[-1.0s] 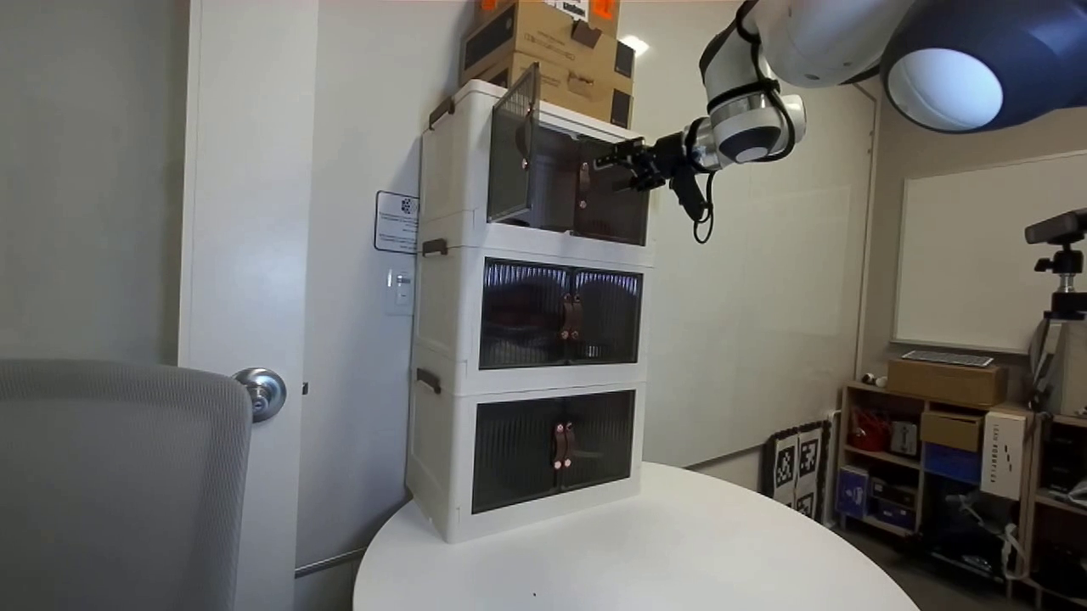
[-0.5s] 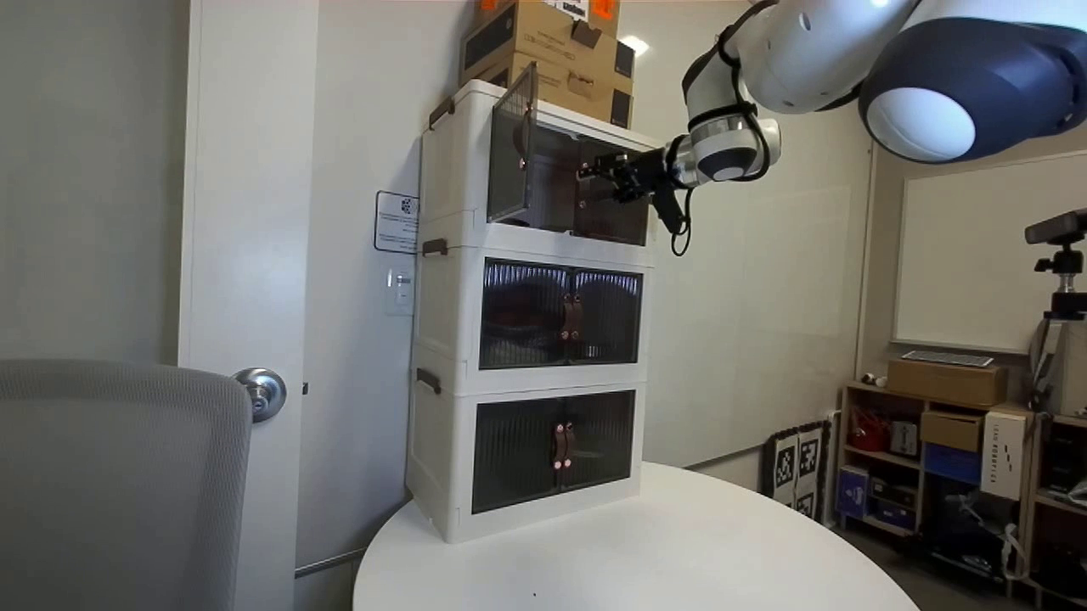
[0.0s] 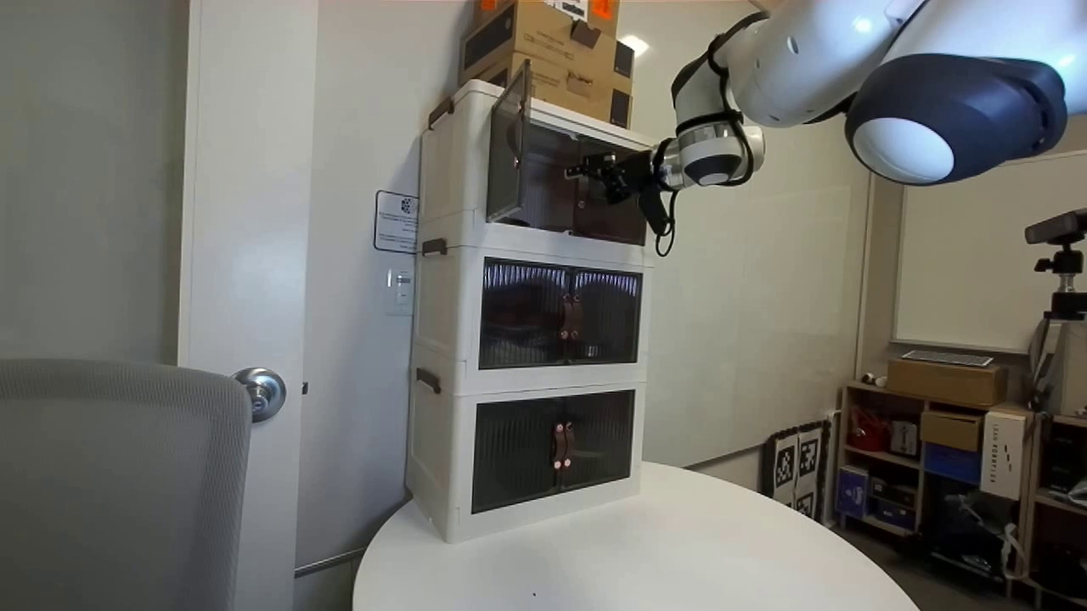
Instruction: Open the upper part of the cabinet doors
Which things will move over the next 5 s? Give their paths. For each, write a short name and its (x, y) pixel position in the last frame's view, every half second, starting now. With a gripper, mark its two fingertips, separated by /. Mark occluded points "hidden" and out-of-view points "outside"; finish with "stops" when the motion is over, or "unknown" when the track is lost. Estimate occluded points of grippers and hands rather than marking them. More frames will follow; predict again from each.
gripper: (578, 200)/(563, 181) (567, 195)/(552, 171) (564, 195)/(549, 169) (568, 194)/(553, 165) (585, 190)/(571, 155) (613, 188)/(600, 150) (662, 173)/(640, 147) (706, 144)/(676, 133) (719, 91)/(690, 95) (701, 86)/(685, 88) (691, 95)/(689, 85)

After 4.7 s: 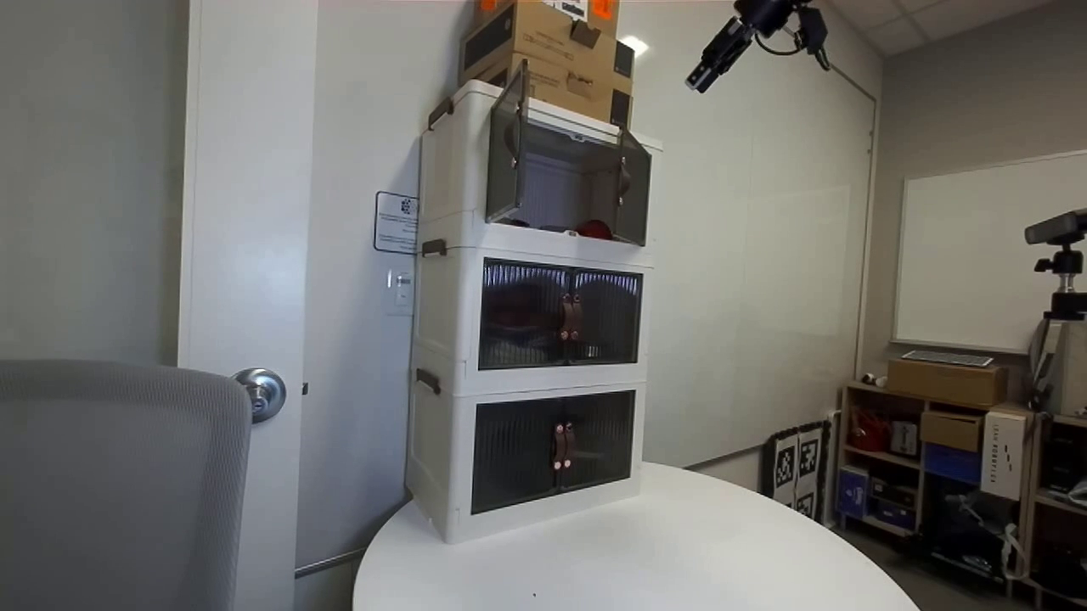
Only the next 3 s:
gripper: (698, 92)/(689, 89) (683, 85)/(685, 66) (681, 68)/(682, 36) (672, 120)/(671, 88) (681, 141)/(664, 128) (747, 150)/(724, 156) (789, 159)/(764, 173)

